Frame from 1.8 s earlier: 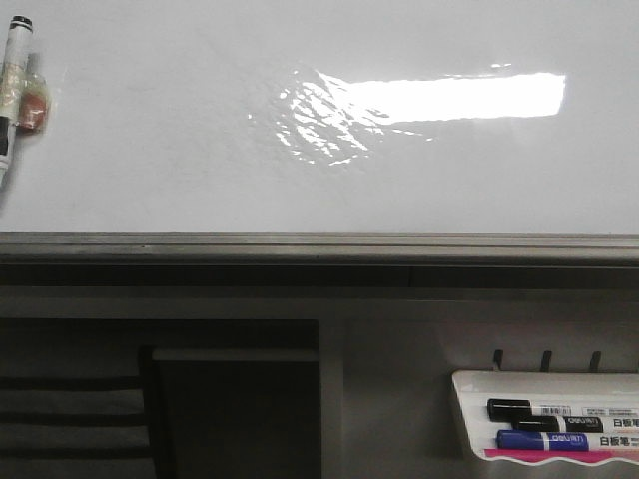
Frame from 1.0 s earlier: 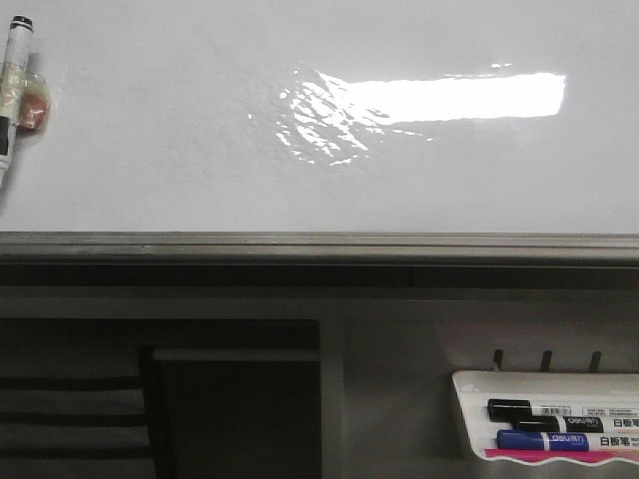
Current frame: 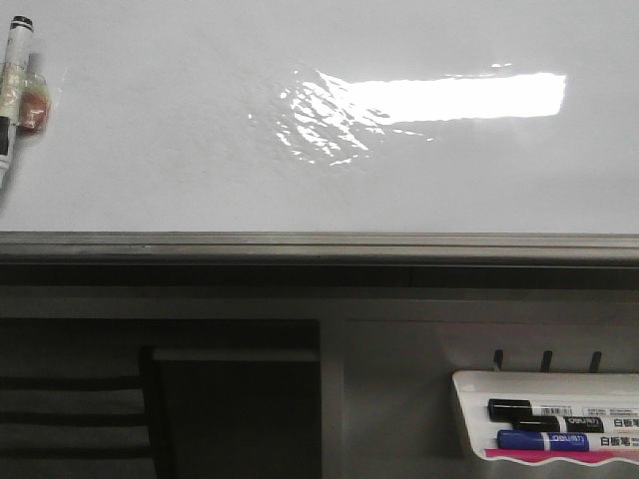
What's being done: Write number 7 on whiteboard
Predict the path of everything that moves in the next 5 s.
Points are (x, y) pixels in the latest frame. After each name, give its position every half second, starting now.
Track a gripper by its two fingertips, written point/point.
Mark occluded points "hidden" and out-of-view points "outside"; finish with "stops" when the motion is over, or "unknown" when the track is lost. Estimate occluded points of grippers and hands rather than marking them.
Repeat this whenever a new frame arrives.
black marker with taped red magnet: (15, 100) (15, 100) (15, 100) (15, 100) (15, 100) (15, 100) (15, 100) (18, 98) (10, 83) (52, 80) (174, 93)
left gripper: outside outside outside outside outside outside outside (38, 144)/(38, 99) outside (44, 142)/(36, 98) (129, 161)/(126, 103)

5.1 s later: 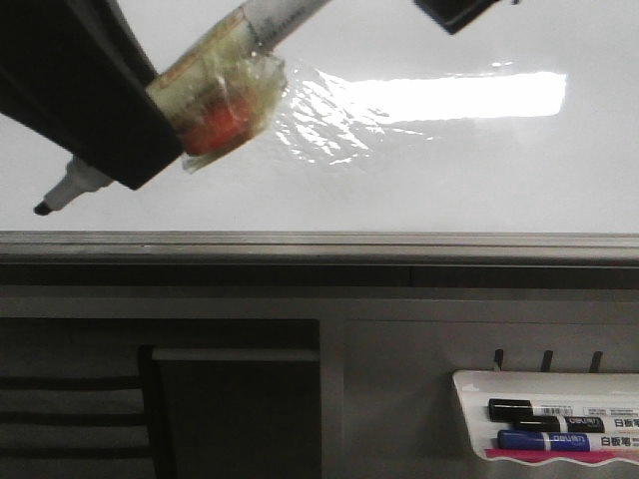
black marker with taped red magnet: (204, 97) (212, 108) (214, 107) (332, 31) (406, 37) (449, 98) (494, 103) (489, 154) (507, 111) (535, 58) (565, 22)
left gripper: (158, 168)/(156, 105) (163, 176)/(162, 108) (163, 176)/(163, 108) outside outside outside outside outside outside outside (526, 76)/(519, 30)
right gripper: (437, 15)/(461, 24) (234, 59)/(285, 62) (248, 58)/(288, 58) outside outside (463, 83)/(487, 88) (508, 87)/(533, 92) (507, 141)/(533, 146) (528, 93)/(555, 100) outside outside

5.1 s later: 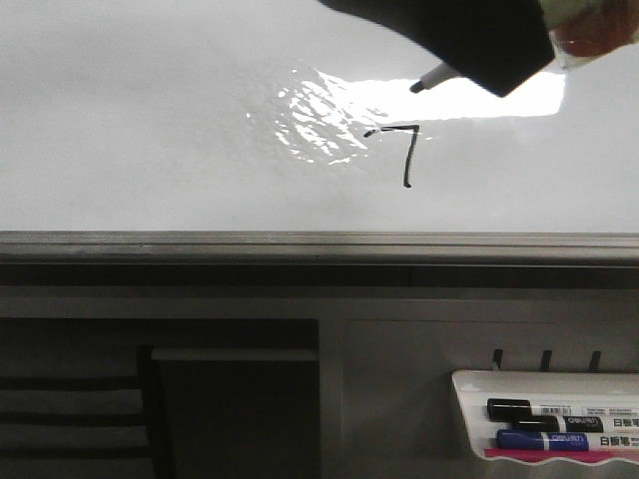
black marker with taped red magnet: (571, 15) (573, 12) (564, 10) (255, 26) (41, 89) (41, 103) (35, 100) stops
left gripper: (526, 76)/(519, 30) (537, 62)/(525, 20) (534, 62)/(523, 18) (243, 63)/(230, 29) (36, 124)/(42, 56) (50, 146)/(63, 82) (59, 134)/(61, 72) outside outside outside outside

